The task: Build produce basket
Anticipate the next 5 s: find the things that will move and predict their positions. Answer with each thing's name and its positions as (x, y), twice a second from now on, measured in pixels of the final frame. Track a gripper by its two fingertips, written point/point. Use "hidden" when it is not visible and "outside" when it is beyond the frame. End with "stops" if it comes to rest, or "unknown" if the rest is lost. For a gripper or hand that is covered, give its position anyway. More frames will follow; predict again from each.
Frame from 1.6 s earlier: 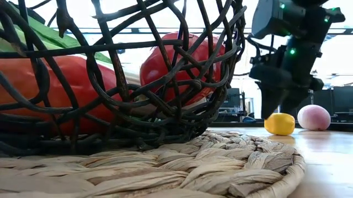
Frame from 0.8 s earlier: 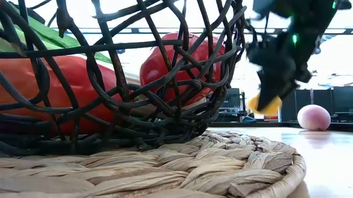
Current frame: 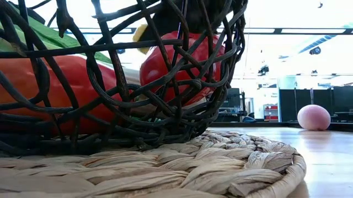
pink peach: (314, 118) (314, 118) (314, 118) (314, 118) (314, 118) (314, 118) (313, 118) (313, 118) (310, 117) (284, 98) (233, 77)
right gripper: (138, 44)/(149, 46) (148, 46)/(166, 50) (168, 42)/(190, 44) (231, 30)/(244, 23) (283, 88)/(295, 72) (298, 108)/(311, 95) (300, 112)/(313, 102) (303, 120)/(316, 109) (305, 127)/(314, 115) (278, 108)/(287, 101) (219, 82)/(237, 81)

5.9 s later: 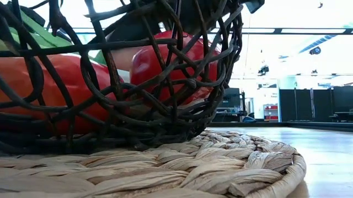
pink peach: (130, 49) (137, 49) (145, 49) (135, 51) (123, 54) (126, 57) (140, 51) (137, 52) (131, 55) (108, 32) (95, 46)
black wicker basket: (113, 74) (113, 74) (113, 74) (113, 73) (110, 72) (108, 72) stops
red tomato: (174, 68) (174, 68) (174, 68) (172, 69) (168, 69) (169, 72) stops
right gripper: (101, 46)/(133, 55) (115, 31)/(146, 51) (129, 16)/(158, 47) (140, 23)/(149, 52) (129, 44)/(140, 58) (114, 55)/(137, 62) (126, 50)/(149, 57) (121, 52)/(146, 57) (110, 56)/(138, 60) (90, 18)/(129, 47) (76, 40)/(117, 56)

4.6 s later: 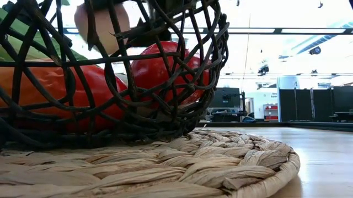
pink peach: (103, 26) (93, 51) (113, 48) (125, 43) (135, 39) (137, 37) (128, 40) (136, 39) (143, 38) (149, 38) (149, 40)
right gripper: (85, 9)/(127, 44) (73, 48)/(115, 59) (95, 42)/(130, 55) (110, 41)/(142, 50) (122, 39)/(153, 44) (126, 37)/(156, 42) (122, 40)/(153, 48) (129, 34)/(160, 46) (136, 29)/(167, 44) (142, 25)/(172, 42) (142, 27)/(172, 43)

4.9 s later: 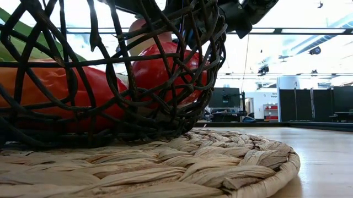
pink peach: (149, 40) (149, 41) (149, 48) (154, 54) (151, 54) (148, 54) hidden hidden hidden hidden hidden
right gripper: (142, 26)/(172, 43) (142, 28)/(172, 43) (138, 36)/(171, 48) (138, 43)/(172, 53) (136, 44)/(171, 54) (145, 46)/(171, 55) (153, 45)/(175, 53) (161, 43)/(179, 51) (167, 40)/(182, 45) (204, 41)/(209, 48) (244, 51)/(244, 61)
left gripper: (152, 19)/(161, 15) (152, 20)/(162, 17) (149, 27)/(156, 24) (146, 29)/(153, 26) (131, 37)/(139, 33) (131, 41)/(140, 35) (122, 44)/(129, 39) (112, 47)/(118, 42) (106, 44)/(111, 40) (118, 24)/(123, 21) (129, 41)/(135, 38)

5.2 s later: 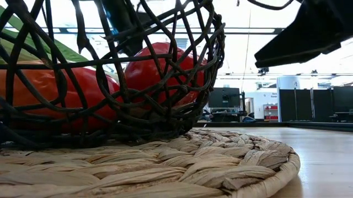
right gripper: (255, 56)/(256, 65) (254, 63)/(256, 71) (253, 70)/(256, 76) (253, 76)/(255, 81) stops
left gripper: (132, 57)/(139, 54) (135, 66)/(142, 64) (138, 75)/(145, 74) (141, 83)/(147, 82) (142, 84)/(148, 83) (142, 85)/(149, 84) (133, 84)/(141, 83) (117, 81)/(127, 79) (113, 83)/(124, 82) (113, 87)/(124, 86) (113, 91)/(124, 90)

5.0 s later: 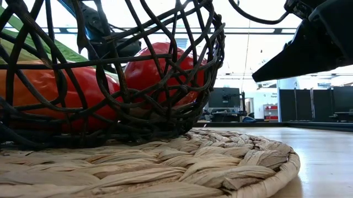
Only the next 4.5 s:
right gripper: (252, 75)/(255, 81) (252, 76)/(255, 81) (253, 76)/(255, 81) (252, 75)/(255, 81) (251, 71)/(253, 79) (250, 69)/(252, 78) (250, 67)/(251, 77) (250, 66)/(251, 77) (250, 64)/(250, 76) (249, 63)/(250, 75)
left gripper: (113, 91)/(124, 90) (104, 87)/(117, 86) (78, 85)/(92, 84) (54, 83)/(68, 82) (59, 92)/(73, 91) (68, 99)/(81, 98) (75, 103)/(86, 102) (72, 103)/(83, 102) (61, 96)/(72, 95) (52, 85)/(63, 84)

